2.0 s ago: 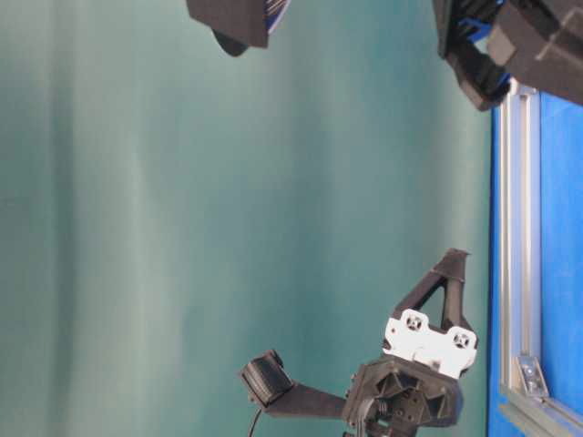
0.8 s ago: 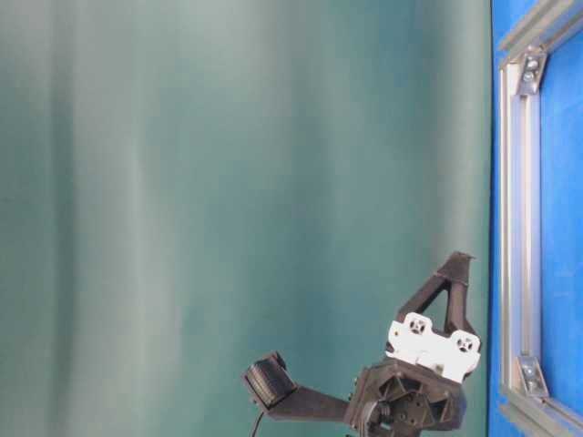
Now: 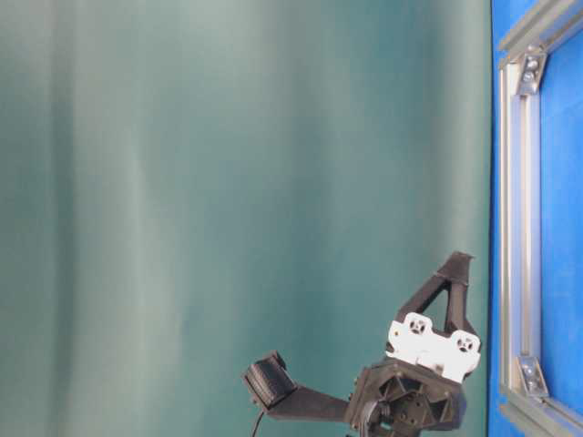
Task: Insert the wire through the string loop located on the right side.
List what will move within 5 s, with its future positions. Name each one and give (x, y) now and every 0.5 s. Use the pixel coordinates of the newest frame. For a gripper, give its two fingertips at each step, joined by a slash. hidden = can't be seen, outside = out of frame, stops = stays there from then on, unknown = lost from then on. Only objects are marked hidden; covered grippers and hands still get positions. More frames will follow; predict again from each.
left gripper: (467, 255)/(465, 254) (467, 255)/(465, 254) (467, 255)/(465, 254) (467, 255)/(465, 254) (467, 255)/(465, 254) (467, 255)/(465, 254) (467, 255)/(465, 254) (468, 254)/(465, 253) (537, 242)/(533, 240) outside (558, 121)/(555, 119)

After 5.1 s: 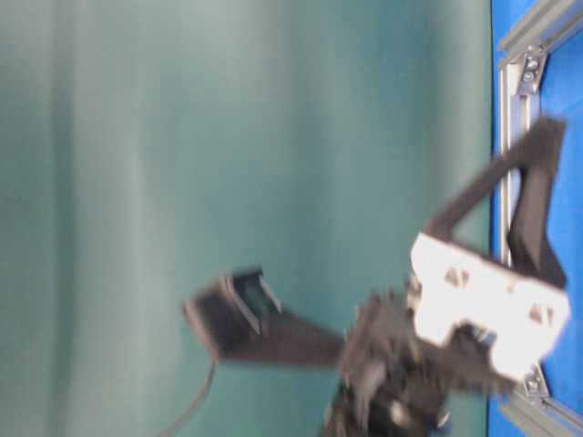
left gripper: (558, 121)/(555, 119) (556, 52)/(553, 50) (564, 14)/(560, 13) (578, 0)/(573, 0) outside outside outside outside outside outside outside

